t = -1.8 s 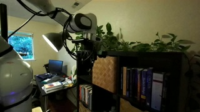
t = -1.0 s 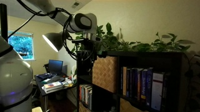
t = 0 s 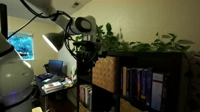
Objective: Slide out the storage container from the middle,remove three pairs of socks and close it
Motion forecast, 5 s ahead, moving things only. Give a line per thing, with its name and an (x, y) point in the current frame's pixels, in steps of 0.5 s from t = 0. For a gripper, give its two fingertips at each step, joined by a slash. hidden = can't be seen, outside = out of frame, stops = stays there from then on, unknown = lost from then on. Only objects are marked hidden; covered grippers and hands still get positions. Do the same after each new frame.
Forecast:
gripper: (94, 67)/(86, 65) (97, 64)/(88, 65) (97, 61)/(88, 63) (99, 59)/(90, 61) (101, 56)/(93, 60) (103, 56)/(96, 60) (104, 57)/(97, 62) (100, 59)/(93, 63) (99, 57)/(91, 61) (102, 56)/(95, 61) (106, 57)/(99, 62)

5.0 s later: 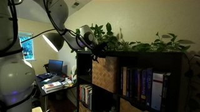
gripper: (106, 57)/(99, 62) (105, 60)/(98, 65) (105, 60)/(97, 65) (102, 60)/(94, 64) (99, 58)/(91, 62) (99, 56)/(90, 60) (100, 55)/(92, 60) (101, 60)/(93, 64) (101, 62)/(93, 65) (99, 62)/(91, 64) (97, 62)/(89, 64)

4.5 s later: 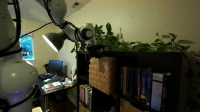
striped socks with orange tip: hidden hidden hidden hidden hidden hidden hidden hidden hidden (106, 48) (110, 43)
gripper: (99, 62)/(91, 64) (97, 62)/(89, 64) (97, 62)/(88, 63) (99, 57)/(90, 59) (106, 52)/(97, 55) (108, 56)/(100, 58) (108, 58)/(100, 59) (106, 59)/(103, 60) (105, 56)/(103, 57) (109, 48)/(106, 49) (113, 42)/(111, 43)

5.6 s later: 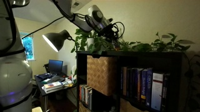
gripper: (118, 43)/(116, 44) (120, 45)/(116, 48) (120, 41)/(112, 46) (116, 40)/(108, 44) (109, 45)/(100, 48) (107, 53)/(99, 55) (109, 58)/(101, 59) (110, 63)/(102, 63) (109, 65)/(103, 66) (107, 65)/(105, 65) (106, 60)/(105, 61)

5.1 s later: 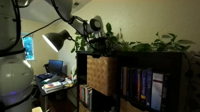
grey-brown rolled socks: hidden hidden hidden (116, 43) (118, 44) (119, 46) stops
gripper: (106, 59)/(105, 59) (106, 52)/(105, 52) (109, 45)/(108, 45) (116, 39)/(115, 40) (118, 42)/(117, 42) (118, 44)/(117, 44) (119, 44)/(115, 46) (116, 42)/(108, 46) (110, 45)/(102, 48) (109, 52)/(101, 54) (109, 60)/(101, 61)

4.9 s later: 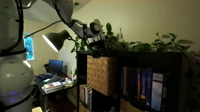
gripper: (109, 59)/(101, 60) (109, 64)/(101, 65) (108, 67)/(102, 67) (105, 64)/(104, 64) (105, 57)/(104, 57) (106, 54)/(104, 55) (109, 59)/(104, 59) (111, 61)/(102, 62) (112, 64)/(104, 65) (113, 67)/(104, 67) (111, 68)/(106, 68)

